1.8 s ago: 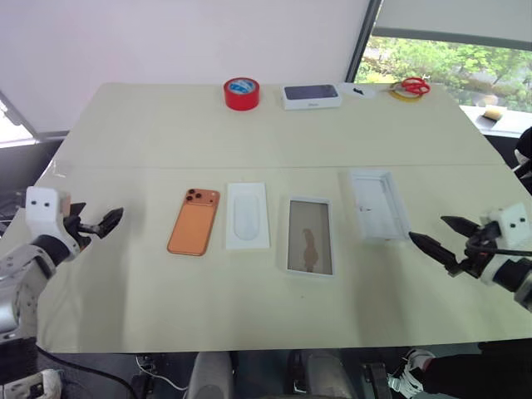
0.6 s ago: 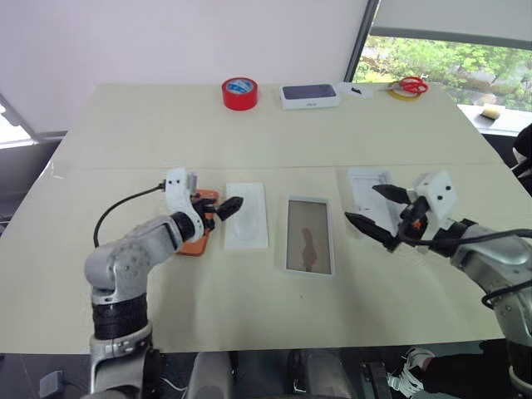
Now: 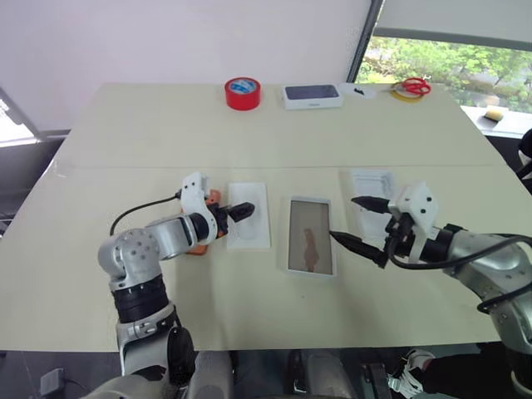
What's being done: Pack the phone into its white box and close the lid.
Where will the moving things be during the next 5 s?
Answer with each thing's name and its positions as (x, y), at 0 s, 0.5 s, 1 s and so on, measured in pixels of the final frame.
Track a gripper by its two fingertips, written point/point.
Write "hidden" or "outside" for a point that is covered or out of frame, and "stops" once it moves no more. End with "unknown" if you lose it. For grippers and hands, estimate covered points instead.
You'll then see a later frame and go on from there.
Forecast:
white insert tray: (247, 215) (255, 215) (251, 205) (239, 192) (226, 173) (251, 191) (269, 209) stops
white box base: (310, 236) (310, 236) (310, 236) (306, 235) (273, 219) (271, 216) stops
left gripper: (254, 206)/(231, 211) (243, 211)/(235, 217) (231, 202)/(229, 207) (219, 190)/(217, 194) (206, 172)/(204, 176) (231, 188)/(228, 193) (250, 203)/(246, 213) (249, 195)/(244, 202) (234, 211)/(224, 209) (220, 226)/(204, 216) (197, 229)/(171, 219)
right gripper: (329, 232)/(351, 199) (313, 257)/(328, 220) (300, 281)/(308, 243) (294, 280)/(299, 260) (263, 259)/(266, 252) (288, 244)/(291, 220) (304, 235)/(312, 212) (303, 225)/(308, 210) (288, 218)/(292, 207) (273, 211)/(276, 205) (257, 211)/(258, 208)

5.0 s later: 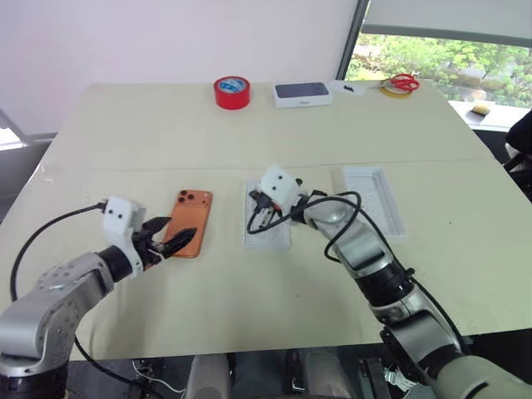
orange phone: (188, 223) (188, 223) (188, 223) (197, 224) (202, 221) (201, 220) (201, 221) (227, 213) (268, 202) (268, 209) (271, 211)
left gripper: (197, 229)/(171, 219) (167, 197)/(135, 199) (173, 204)/(156, 209) (199, 216)/(180, 220) (214, 221)/(197, 225) (214, 220)/(204, 224) (206, 219)/(202, 223) (226, 211)/(222, 216) (265, 199)/(262, 204) (268, 204)/(258, 210) (274, 204)/(257, 211)
right gripper: (257, 211)/(258, 208) (247, 199)/(249, 196) (230, 214)/(232, 210) (222, 223)/(223, 220) (219, 227)/(219, 224) (219, 229)/(219, 226) (230, 225)/(231, 221) (270, 215)/(270, 212) (322, 204)/(323, 201) (327, 208)/(328, 206) (326, 211)/(327, 209)

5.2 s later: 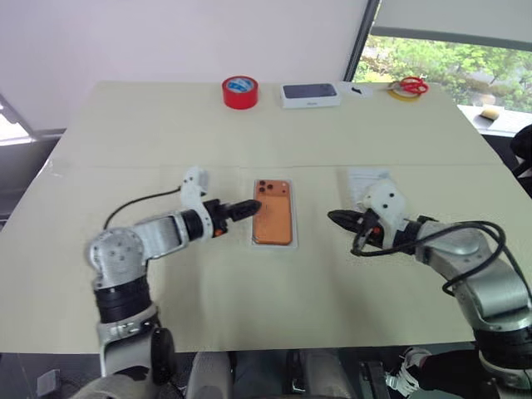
orange phone: (272, 211) (279, 212) (286, 214) (354, 239) (362, 246) stops
white box base: (273, 214) (279, 215) (286, 215) (355, 239) (363, 248) (365, 252) (363, 251) stops
white box lid with phone picture: (377, 204) (379, 205) (382, 206) (400, 209) (399, 207) (394, 206) (392, 205) (391, 202) (400, 198) (348, 199) (306, 244)
left gripper: (261, 204)/(241, 209) (263, 209)/(252, 213) (264, 214)/(263, 216) (328, 238)/(327, 239) (321, 231)/(319, 233) (304, 218)/(302, 219) (299, 227)/(298, 229) (299, 231)/(297, 233) (300, 232)/(298, 234) (282, 217)/(279, 218) (285, 214)/(283, 216)
right gripper: (327, 215)/(328, 213) (317, 217)/(318, 214) (306, 218)/(307, 214) (373, 238)/(374, 234) (382, 227)/(390, 220) (387, 209)/(403, 198) (374, 215)/(400, 205) (367, 209)/(387, 204) (378, 205)/(383, 203) (334, 201)/(340, 200) (296, 236)/(303, 236)

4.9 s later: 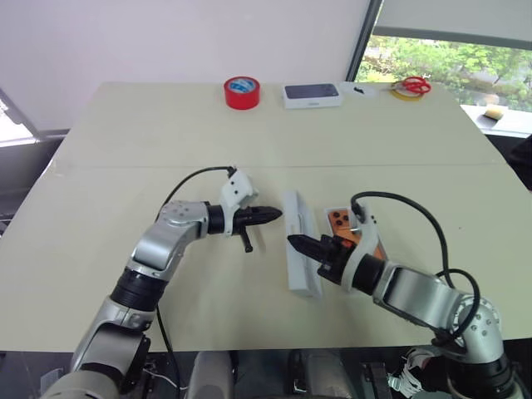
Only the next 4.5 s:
white box lid with phone picture: (302, 244) (323, 246) (344, 248) (350, 249) (360, 248) (366, 247) (368, 247) (367, 248) (365, 249) (362, 248)
left gripper: (283, 213)/(280, 214) (296, 218)/(293, 220) (309, 223)/(307, 225) (319, 246)/(317, 248) (331, 253)/(328, 254) (337, 251)/(334, 252) (340, 249)/(337, 251) (334, 240)/(332, 242) (336, 234)/(334, 236) (319, 219)/(317, 220)
right gripper: (287, 238)/(293, 239) (335, 229)/(342, 226) (383, 221)/(391, 214) (384, 230)/(395, 221) (380, 241)/(391, 231) (383, 243)/(393, 234) (383, 244)/(394, 235) (404, 246)/(405, 237) (398, 257)/(400, 253) (403, 246)/(407, 244)

